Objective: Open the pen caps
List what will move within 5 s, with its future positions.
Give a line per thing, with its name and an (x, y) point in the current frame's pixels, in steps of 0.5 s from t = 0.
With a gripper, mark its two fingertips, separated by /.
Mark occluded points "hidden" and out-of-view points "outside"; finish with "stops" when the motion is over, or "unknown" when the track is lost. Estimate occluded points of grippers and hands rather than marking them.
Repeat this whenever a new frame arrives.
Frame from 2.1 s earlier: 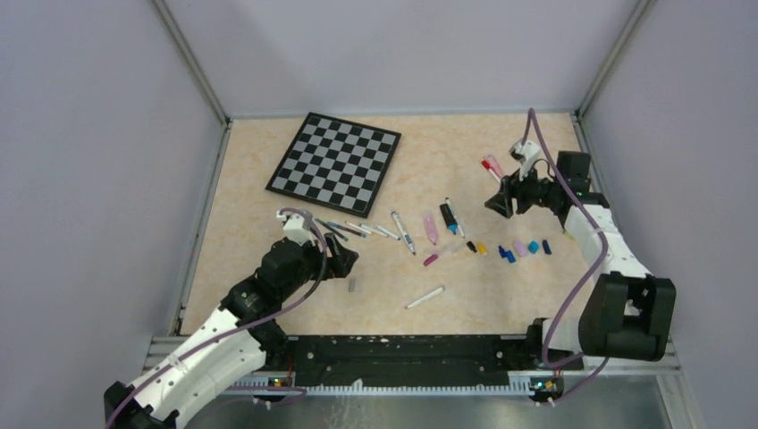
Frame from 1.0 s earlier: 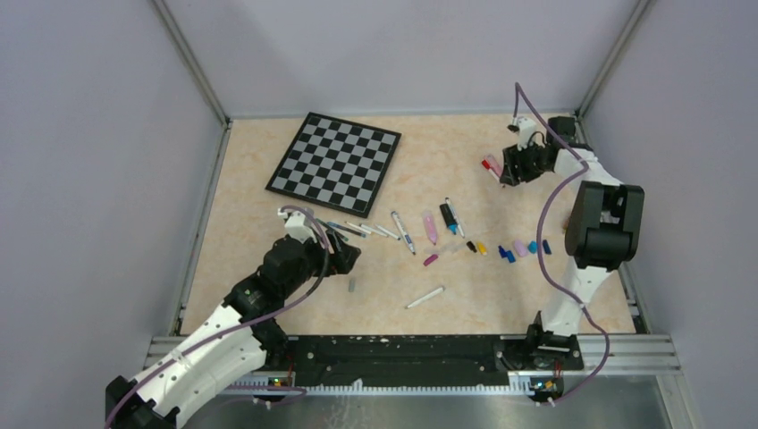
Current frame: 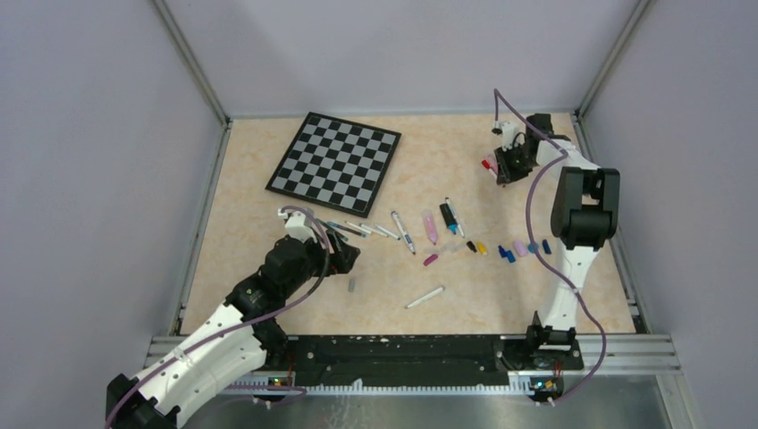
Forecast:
white marker with red tip: (494, 175) (494, 177) (496, 192) (496, 204) (491, 204) (476, 222) (456, 255) (445, 272) (442, 273) (439, 274) (436, 273)
red pen cap: (486, 165) (484, 166) (486, 180) (485, 192) (478, 192) (462, 215) (440, 256) (428, 276) hidden hidden hidden
robot's left gripper: (330, 251)/(357, 249) (330, 251)/(357, 249) (329, 251)/(356, 248) (329, 251)/(356, 248) (337, 256)/(361, 254) (370, 262)/(387, 263) (397, 264)/(406, 258) (421, 275)/(429, 270) (431, 278)/(431, 278) stops
robot's right gripper: (497, 183)/(501, 181) (497, 184)/(499, 183) (502, 208)/(503, 207) (495, 208)/(498, 206) (496, 207)/(496, 207) (476, 206)/(477, 205) (455, 263)/(455, 262) (447, 271)/(447, 270) (445, 269)/(444, 268) (442, 276)/(436, 262) (442, 276)/(441, 274)

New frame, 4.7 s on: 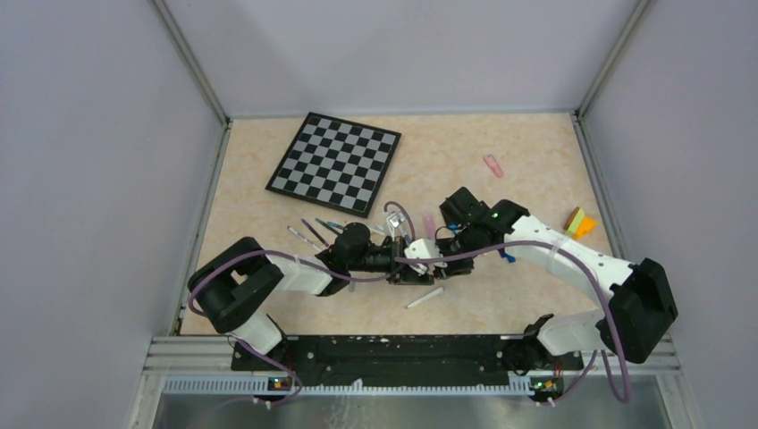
red pen cap: hidden hidden (411, 273) (408, 272) (416, 272) (431, 273) (433, 280) (428, 286) (424, 291) (422, 294) (411, 301)
robot's left gripper: (434, 281)/(434, 281) (420, 274)/(421, 274) (409, 277)/(410, 277) (406, 279)/(406, 279) (400, 277)/(401, 277) (395, 294)/(398, 294) (395, 295)/(401, 294) (404, 295)/(411, 295) (419, 296)/(425, 295) (428, 298)/(430, 297) (426, 300)/(426, 299)
robot's right gripper: (442, 277)/(438, 267) (432, 269)/(431, 268) (422, 271)/(422, 270) (422, 270)/(421, 269) (420, 267)/(419, 266) (446, 270)/(446, 269) (449, 276)/(449, 274) (443, 288)/(442, 287) (436, 289)/(436, 288) stops

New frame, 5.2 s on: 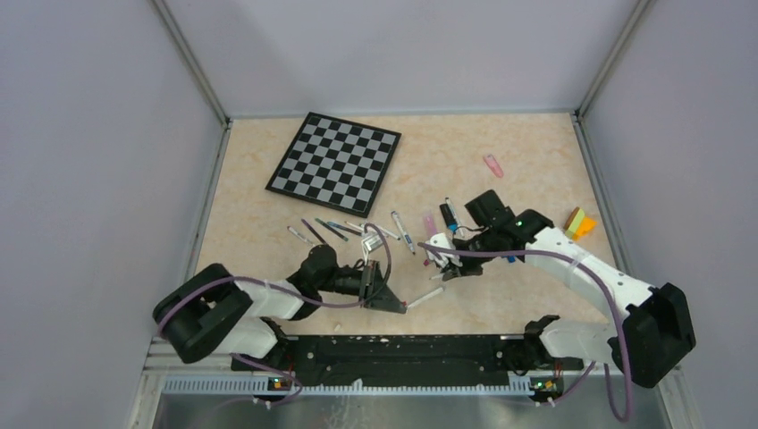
white marker with red tip: (448, 273) (457, 290) stops
red pen cap: (402, 306) (394, 292) hidden hidden (370, 284) stops
robot's left gripper: (407, 309)/(407, 309) (397, 293)/(398, 293) (377, 278)/(379, 278) (370, 279)/(374, 279) (366, 280)/(376, 280) (360, 259)/(375, 261) (340, 243)/(365, 246) stops
robot's right gripper: (442, 276)/(441, 275) (457, 294)/(457, 293) (457, 301)/(455, 298) (456, 300)/(453, 294) (457, 301)/(454, 292) (464, 296)/(462, 285) (483, 221)/(493, 208) (492, 161)/(506, 156) (486, 165)/(502, 160) (481, 167)/(495, 161) (485, 165)/(488, 164)

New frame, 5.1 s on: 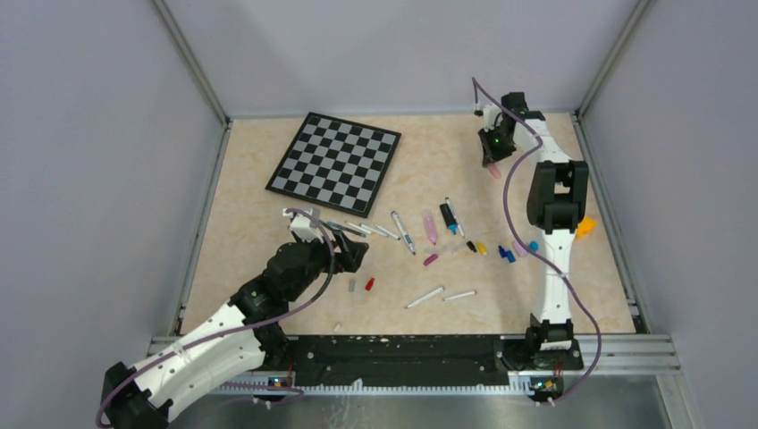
pink highlighter: (491, 167) (480, 176) (463, 200) (462, 199) (460, 200) (431, 222) (426, 254) (428, 273) stops
robot's left gripper: (339, 242)/(366, 244) (376, 244)/(397, 250) (427, 227)/(449, 232) (449, 212)/(468, 214) (462, 208)/(463, 208) (436, 226)/(436, 226) (416, 267)/(416, 267) (425, 283)/(425, 283) (425, 284)/(425, 284) (425, 284)/(425, 284) (417, 287)/(417, 287)
robot's right gripper: (485, 165)/(488, 164) (473, 168)/(477, 167) (459, 192)/(461, 193) (458, 193)/(460, 193) (457, 192)/(459, 193) (456, 216)/(462, 204) (453, 258)/(449, 233) (441, 280)/(433, 258) (437, 278)/(432, 264) (434, 274)/(433, 273) (440, 265)/(439, 263)

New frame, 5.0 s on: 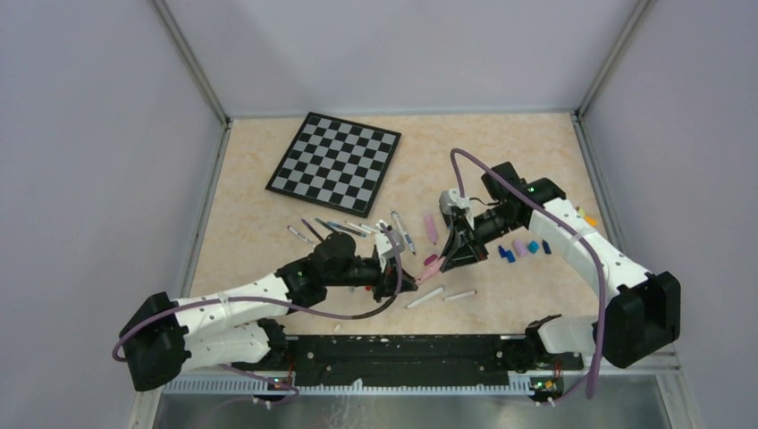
pink highlighter: (430, 270) (429, 268) (431, 267) (434, 255) (436, 248) (434, 253) (434, 257) stops
robot's left gripper: (417, 287)/(417, 287) (413, 282)/(413, 282) (415, 280)/(416, 282) (420, 291)/(423, 298) (429, 288)/(432, 298) (408, 262)/(416, 287) (419, 273)/(429, 292) (426, 267)/(436, 285) (434, 271)/(441, 282) stops
robot's right gripper: (440, 265)/(440, 263) (440, 263)/(440, 261) (443, 261)/(442, 259) (446, 252)/(446, 250) (449, 249)/(449, 247) (451, 247)/(450, 245) (447, 253)/(447, 251) (445, 258)/(444, 256) (441, 259)/(440, 257) (435, 263)/(434, 261) (434, 265)/(433, 263)

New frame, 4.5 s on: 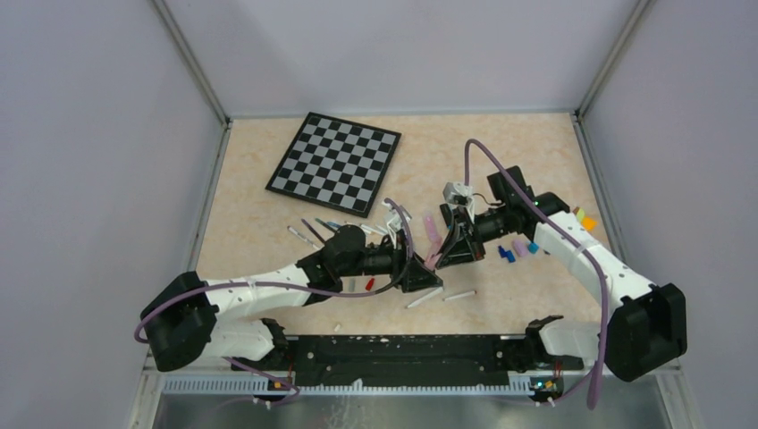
pink highlighter: (434, 262) (433, 262) (432, 262) (431, 262) (430, 263) (429, 268) (427, 281) (425, 292) (420, 297) (420, 301) (420, 303)
robot's left gripper: (436, 272)/(443, 281) (435, 275)/(439, 281) (432, 275)/(440, 284) (430, 274)/(436, 284) (429, 275)/(432, 281) (429, 280)/(429, 280) (421, 293)/(421, 293) (416, 298)/(416, 298) (410, 303)/(410, 303) (415, 308)/(415, 308) (414, 308)/(414, 308)
robot's right gripper: (435, 263)/(434, 261) (434, 265)/(433, 264) (433, 265)/(433, 263) (433, 265)/(433, 263) (433, 266)/(432, 264) (432, 267)/(432, 265) (443, 281)/(436, 259) (443, 290)/(428, 264) (444, 286)/(427, 259) (440, 293)/(421, 269) (440, 299)/(421, 274)

